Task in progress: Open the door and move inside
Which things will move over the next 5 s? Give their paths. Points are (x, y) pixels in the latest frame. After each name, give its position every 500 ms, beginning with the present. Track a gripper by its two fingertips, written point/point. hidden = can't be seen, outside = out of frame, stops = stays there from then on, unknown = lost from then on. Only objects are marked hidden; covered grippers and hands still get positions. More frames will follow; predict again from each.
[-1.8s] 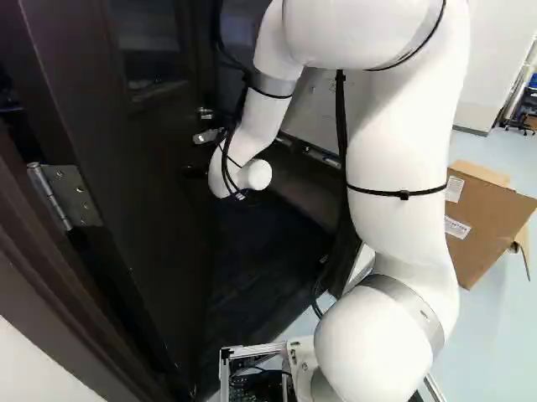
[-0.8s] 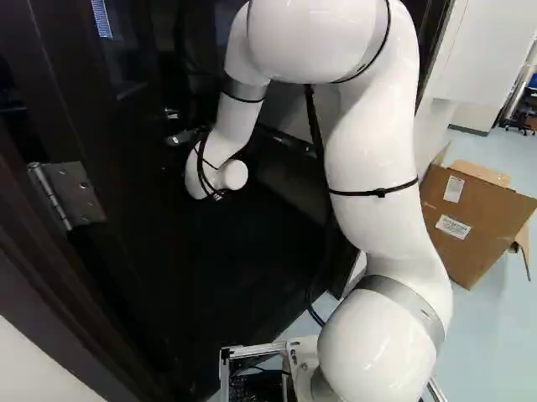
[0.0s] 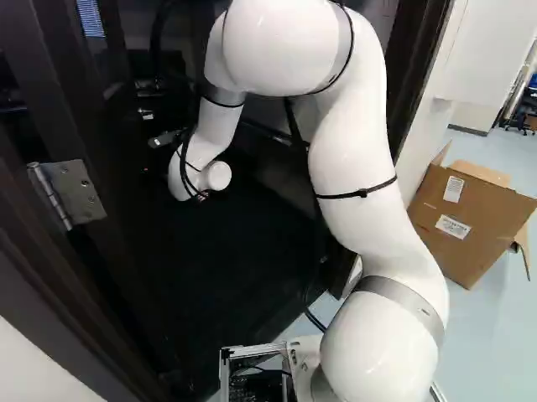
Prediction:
dark brown door: (100, 162) (88, 169) (79, 177) stops
robot's right gripper: (145, 170)/(177, 156) (131, 173)/(164, 157) (117, 175)/(150, 158) (116, 175)/(150, 158) (124, 174)/(157, 157) (139, 171)/(171, 155) (154, 169)/(184, 155) (168, 168)/(199, 155) (183, 167)/(214, 156) (198, 167)/(229, 157) (213, 167)/(245, 159)

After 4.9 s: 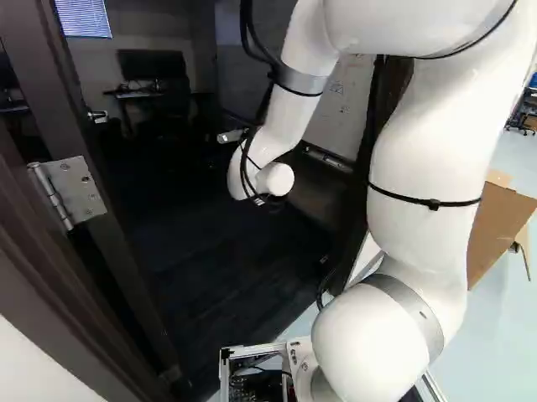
dark brown door: (76, 180) (76, 180) (76, 180) (76, 180) (77, 180) (77, 180) (75, 179) (79, 176) (87, 176) (95, 176) (99, 176)
robot's right gripper: (211, 167)/(242, 158) (224, 167)/(255, 160) (237, 167)/(269, 161) (250, 169)/(282, 163) (262, 170)/(295, 166) stops

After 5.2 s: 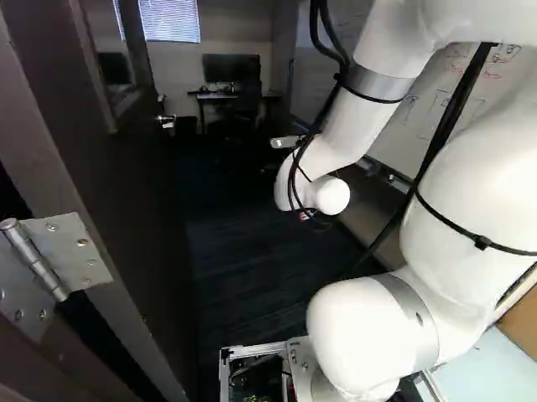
dark brown door: (101, 177) (102, 183) (102, 193) (102, 203) (101, 206) (99, 207) (96, 211) (91, 217) (86, 220) stops

